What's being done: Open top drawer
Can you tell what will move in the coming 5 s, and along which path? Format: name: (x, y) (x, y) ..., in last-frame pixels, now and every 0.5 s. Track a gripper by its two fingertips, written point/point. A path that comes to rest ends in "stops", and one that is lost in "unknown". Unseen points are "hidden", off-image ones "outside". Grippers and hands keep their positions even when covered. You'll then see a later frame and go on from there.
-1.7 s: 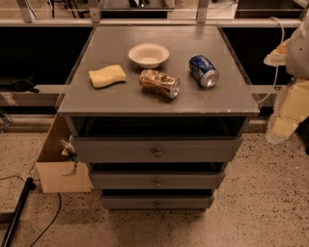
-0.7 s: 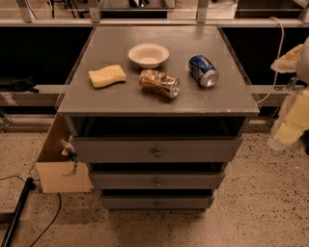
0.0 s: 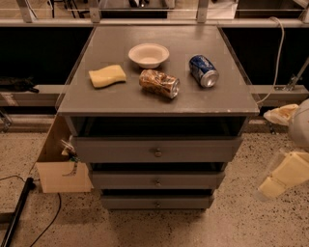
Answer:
robot gripper with yellow fingers: (265, 115)/(261, 197) (260, 118)/(253, 198) (243, 122)/(233, 198) (222, 124)/(209, 194) (203, 126)/(190, 187) (201, 130)/(185, 186) (200, 132)/(183, 185) (198, 131)/(182, 183) (197, 130)/(179, 181) (195, 130)/(177, 181) (195, 130)/(176, 181)

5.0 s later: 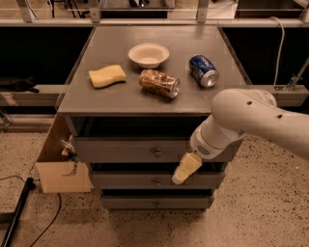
robot gripper with yellow fingers: (195, 130)/(176, 181) (196, 129)/(174, 177) (200, 128)/(178, 178) (200, 126)/(180, 177) (197, 124)/(180, 174) (192, 123)/(179, 171) (187, 121)/(177, 167) (182, 120)/(174, 165) (182, 121)/(173, 164) (181, 124)/(174, 161) (180, 130)/(175, 156)

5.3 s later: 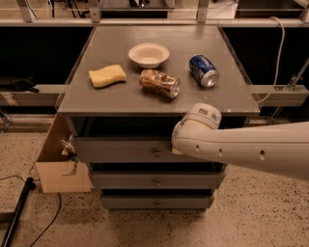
robot gripper with yellow fingers: (179, 135)/(175, 152) (181, 136)/(177, 152) (183, 138)/(180, 153) (183, 138)/(180, 153) (183, 138)/(180, 153) (183, 134)/(177, 163) (186, 125)/(175, 176) (186, 127)/(176, 173) (183, 134)/(177, 165) (184, 132)/(176, 165) (184, 121)/(175, 171)

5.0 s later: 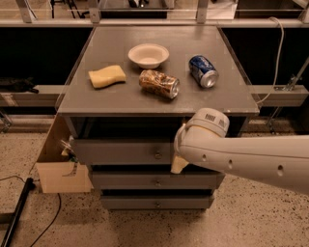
robot gripper with yellow fingers: (184, 121)/(175, 171) (182, 128)/(176, 164) (187, 122)/(177, 173) (185, 122)/(177, 171) (182, 129)/(176, 163) (181, 137)/(177, 157) (182, 140)/(179, 159) (182, 142)/(179, 161) (182, 142)/(179, 161) (183, 141)/(179, 161) (183, 139)/(178, 164)

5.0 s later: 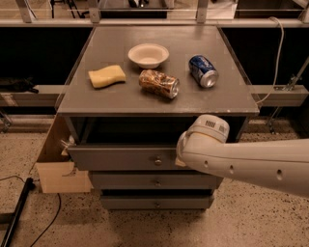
robot gripper with yellow fingers: (183, 139)/(178, 164) (184, 136)/(178, 167) (184, 142)/(180, 165) (186, 147)/(181, 166) (187, 148)/(181, 167) (188, 148)/(181, 170) (188, 147)/(181, 169) (189, 144)/(180, 174) (194, 137)/(177, 189) (192, 141)/(177, 189) (191, 148)/(179, 182)

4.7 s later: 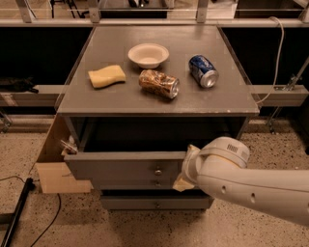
robot gripper with yellow fingers: (191, 146)/(177, 188) (191, 149)/(180, 179) (191, 152)/(182, 177) (191, 153)/(182, 178) (192, 155)/(182, 179) (192, 157)/(183, 182) (192, 157)/(183, 181) (192, 157)/(183, 181) (192, 157)/(179, 188) (195, 152)/(177, 202) (194, 153)/(177, 201)

